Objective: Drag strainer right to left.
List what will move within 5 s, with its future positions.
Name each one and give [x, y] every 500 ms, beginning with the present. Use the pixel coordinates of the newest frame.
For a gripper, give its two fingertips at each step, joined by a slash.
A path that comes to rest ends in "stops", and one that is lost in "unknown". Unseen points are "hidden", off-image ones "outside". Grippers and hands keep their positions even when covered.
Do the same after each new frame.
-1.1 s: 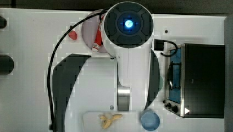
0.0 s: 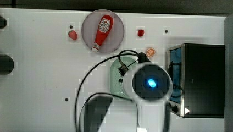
green oval strainer: [125, 79] [125, 79] [125, 79] [125, 79] [117, 80] [105, 80] [94, 81] [86, 79] [76, 77] [62, 74] [50, 77]
gripper: [137, 93]/[125, 75] [130, 93]/[124, 77] [125, 86]/[123, 71] [120, 87]/[118, 73] [108, 87]/[106, 73] [93, 88]/[91, 74] [83, 87]/[82, 73] [75, 87]/[75, 73] [64, 83]/[65, 68] [51, 81]/[52, 66] [38, 86]/[39, 71]

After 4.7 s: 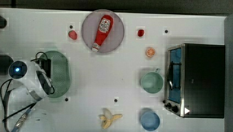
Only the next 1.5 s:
green oval strainer: [55, 74] [47, 79] [47, 79] hidden
gripper: [45, 82]/[45, 68] [39, 90]/[39, 76] [45, 90]/[43, 75] [84, 66]/[72, 40]

